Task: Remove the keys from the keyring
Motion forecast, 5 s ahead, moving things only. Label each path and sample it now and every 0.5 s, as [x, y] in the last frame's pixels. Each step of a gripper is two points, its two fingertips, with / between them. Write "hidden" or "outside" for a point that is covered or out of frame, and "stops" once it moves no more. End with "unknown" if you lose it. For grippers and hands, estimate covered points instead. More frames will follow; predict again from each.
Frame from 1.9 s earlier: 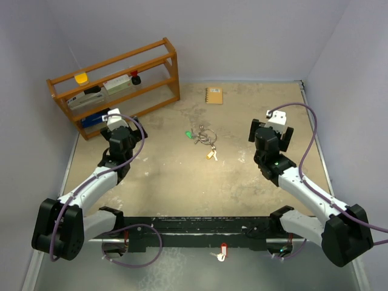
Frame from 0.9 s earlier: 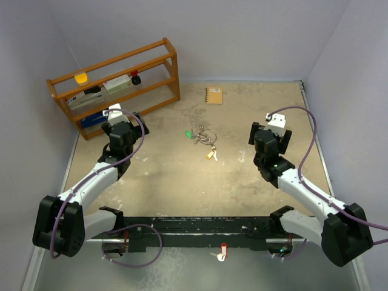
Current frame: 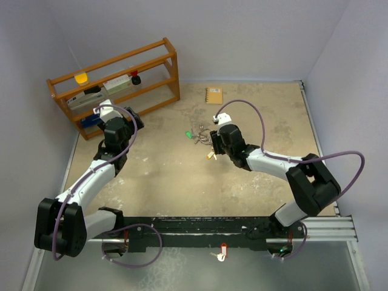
large metal keyring: [207, 136] [207, 136] [207, 136] [207, 136] [207, 136] [207, 136] [209, 136] [210, 136] [211, 136] [207, 130] [198, 127]
key with yellow tag: [212, 155] [212, 155] [212, 155] [212, 155] [212, 155] [212, 155] [212, 155] [212, 155] [212, 155] [211, 148] [207, 144]
robot's left gripper: [120, 123]/[137, 115] [129, 125]/[144, 120] [132, 123]/[146, 118] [159, 124]/[171, 123] [187, 121]/[198, 122] [195, 131]/[206, 134] [199, 132]/[209, 136] [194, 131]/[206, 136] [197, 130]/[205, 132] [198, 128]/[199, 129] [188, 129]/[189, 130]
robot's right gripper: [215, 144]/[224, 141] [203, 139]/[213, 135] [203, 139]/[212, 135] [212, 139]/[222, 135] [230, 128]/[243, 126] [232, 127]/[246, 125] [234, 124]/[248, 123] [231, 125]/[245, 123] [231, 125]/[245, 123] [234, 125]/[248, 123] [231, 134]/[245, 132]

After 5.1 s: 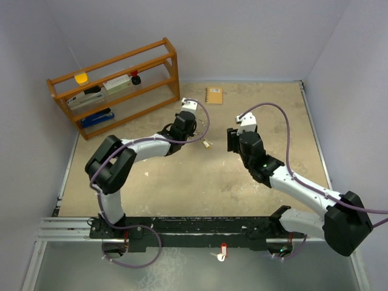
large metal keyring: [196, 126] [189, 125] hidden hidden hidden [190, 129] [190, 129] hidden hidden [181, 110] [186, 101]
key with green tag: hidden hidden hidden hidden hidden hidden [183, 142] hidden hidden [180, 121] [184, 113]
key with yellow tag: [207, 144] [203, 140] [204, 140] [204, 140] [204, 140] [204, 140] [204, 140] hidden hidden [182, 130] [185, 123]
robot's left gripper: [187, 124]/[188, 124] [183, 109]/[185, 110] [175, 121]/[186, 123] [173, 118]/[186, 121] [177, 121]/[190, 124] [180, 124]/[189, 126] [185, 124]/[187, 124] [180, 110]/[181, 111] [177, 98]/[178, 99] [185, 96]/[186, 97] [192, 85]/[193, 86]
robot's right gripper: [230, 136]/[243, 134] [217, 137]/[230, 133] [218, 134]/[232, 130] [219, 135]/[233, 130] [219, 135]/[233, 130] [220, 134]/[233, 129] [222, 133]/[236, 128] [218, 137]/[232, 131] [211, 136]/[224, 128] [208, 141]/[220, 132] [206, 139]/[218, 129]

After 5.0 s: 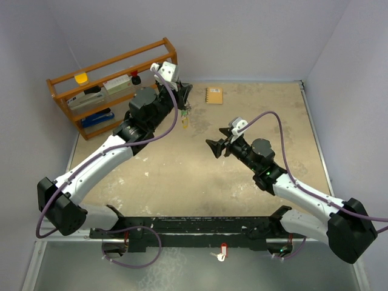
large metal keyring: [186, 101] [191, 103] [193, 104] [195, 104] [196, 105] [199, 109] [201, 112] [203, 112] [209, 114] [214, 115] [213, 115]
key with green tag: [184, 113] [190, 118] [191, 119] [193, 120] [193, 121] [193, 122] [193, 123] [196, 124] [206, 131] [215, 136] [212, 135]
key with yellow tag: [185, 122] [191, 126] [194, 126] [196, 127] [200, 121] [206, 110] [212, 100] [214, 94] stops
robot's left gripper: [190, 84]/[192, 85] [197, 88]/[198, 89] [200, 91]/[201, 92] [202, 90]/[203, 91] [202, 89]/[203, 90] [197, 86]/[200, 88] [181, 84]/[187, 86] [187, 96]/[194, 99] [182, 91]/[189, 94] [191, 92]/[197, 95] [198, 96]/[204, 99]
robot's right gripper: [207, 139]/[219, 129] [198, 138]/[207, 127] [197, 131]/[202, 121] [193, 133]/[197, 125] [193, 127]/[194, 125] [197, 124]/[197, 124] [221, 106]/[221, 106] [215, 85]/[215, 85] [218, 98]/[218, 98] stops

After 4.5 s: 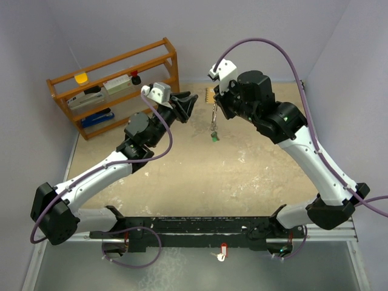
large metal keyring: [214, 115] [213, 115] [211, 115] [210, 113] [211, 114] [212, 114] [212, 112] [209, 107] [200, 102] [192, 99] [185, 97]
key with green tag: [215, 136] [212, 135] [208, 133] [206, 125] [207, 126] [210, 128] hidden [211, 123] [197, 123] [192, 123] [188, 122]
key with yellow tag: [216, 96] [216, 96] [215, 96] [215, 96] [215, 96] [214, 96] [213, 96] [212, 97] [210, 98] [206, 100] [202, 101]
robot's left gripper: [191, 92]/[197, 95] [198, 96]/[204, 100] [202, 93]/[209, 98] [204, 98]/[211, 103] [192, 101]/[203, 108] [202, 108]/[213, 118] [208, 108]/[218, 117] [207, 110]/[208, 110] [190, 100]/[192, 101] [174, 95]/[175, 96] [171, 95]/[173, 95]
robot's right gripper: [218, 100]/[218, 100] [217, 100]/[217, 100] [216, 100]/[216, 100] [218, 99]/[218, 99] [219, 98]/[219, 98] [218, 99]/[218, 99] [217, 100]/[217, 100] [215, 101]/[215, 101] [215, 100]/[215, 100] [210, 101]/[210, 101] [206, 102]/[206, 102]

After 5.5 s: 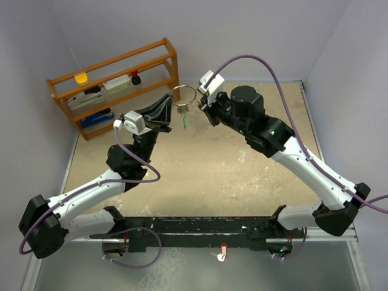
large metal keyring: [183, 96] [183, 89] [169, 91] [164, 98] [166, 99] [173, 101] [177, 101] stops
key with green tag: [185, 121] [187, 112] [178, 110] [172, 116] [182, 121] [181, 126] [182, 126] [189, 130] [186, 127] stops
key with yellow tag: [200, 104] [192, 106] [171, 110] [167, 126] [175, 128] [178, 131] [180, 130] [187, 132] stops
robot's left gripper: [169, 93]/[170, 94] [169, 81]/[171, 81] [162, 78]/[164, 78] [162, 78]/[164, 78] [166, 78]/[168, 79] [178, 82]/[179, 82] [183, 82]/[185, 83] stops
robot's right gripper: [201, 103]/[201, 103] [192, 108]/[192, 108] [193, 113]/[204, 101] [196, 125]/[206, 113] [196, 121]/[202, 111] [187, 123]/[194, 112] [187, 123]/[192, 113] [186, 121]/[191, 113] [186, 121]/[189, 115] [185, 122]/[188, 116] [184, 123]/[185, 120]

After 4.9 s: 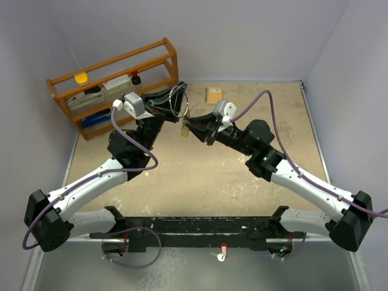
large metal keyring: [178, 101] [178, 101] [179, 101] [181, 102] [212, 115] [215, 117] [210, 117] [210, 120] [204, 118] [207, 118] [201, 124]
key with green tag: [187, 126] [188, 124] [197, 119] [206, 112] [214, 101] [215, 100] [215, 100] [213, 101] [213, 101] [212, 103] hidden
key with yellow tag: [185, 130] [184, 129] [185, 127] [194, 131] [220, 136] [216, 134] [205, 130] [215, 138] [200, 138] [207, 132] [210, 136]
robot's left gripper: [184, 82]/[185, 83] [184, 82]/[185, 83] [183, 82]/[184, 83] [177, 84]/[179, 85] [185, 94]/[198, 104] [187, 95]/[199, 105] [196, 97]/[208, 109] [203, 100]/[214, 112] [203, 98]/[213, 109] stops
robot's right gripper: [184, 123]/[186, 119] [180, 124]/[181, 122] [184, 124]/[184, 124] [205, 110]/[205, 110] [213, 97]/[213, 97] [212, 97]/[212, 97] [212, 97]/[212, 97] [211, 97]/[211, 97] [211, 97]/[211, 97] [210, 100]/[210, 100] [204, 101]/[204, 101]

